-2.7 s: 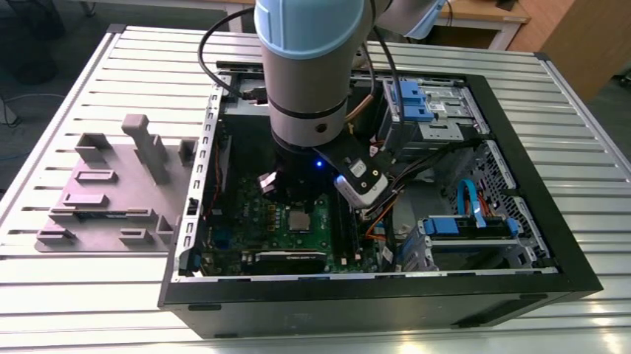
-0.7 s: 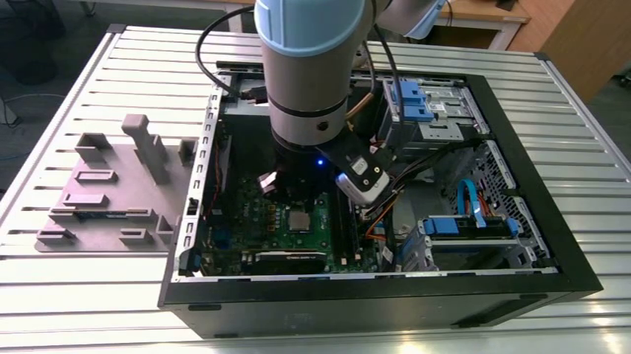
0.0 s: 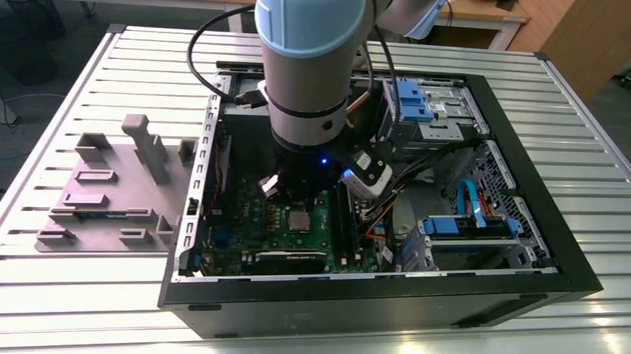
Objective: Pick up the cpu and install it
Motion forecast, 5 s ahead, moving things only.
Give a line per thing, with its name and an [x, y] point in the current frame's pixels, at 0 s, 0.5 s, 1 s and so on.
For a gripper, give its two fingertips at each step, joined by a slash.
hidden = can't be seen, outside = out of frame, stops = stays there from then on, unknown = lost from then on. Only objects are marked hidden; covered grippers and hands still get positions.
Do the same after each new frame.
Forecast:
gripper: [312, 210]/[312, 210] [312, 210]/[311, 210] [311, 209]/[311, 210] [313, 209]/[312, 210] [318, 210]/[318, 210] [325, 210]/[325, 210] [332, 210]/[332, 210] [338, 210]/[338, 210] stops

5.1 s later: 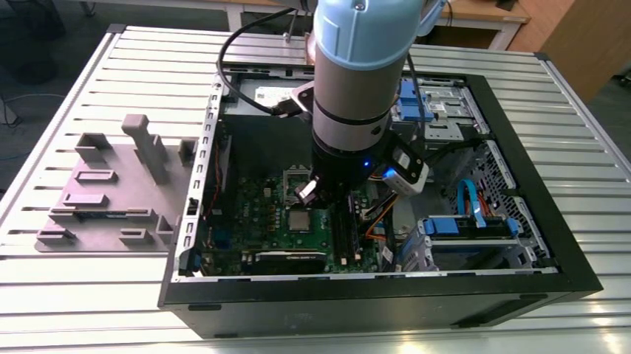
gripper: [339, 211]/[339, 211] [339, 210]/[339, 211] [339, 210]/[338, 210] [338, 210]/[338, 210] [338, 206]/[338, 206] [337, 200]/[337, 200] [337, 197]/[336, 198] [336, 197]/[336, 197] [335, 196]/[335, 197] [334, 193]/[334, 193] [330, 191]/[330, 191]

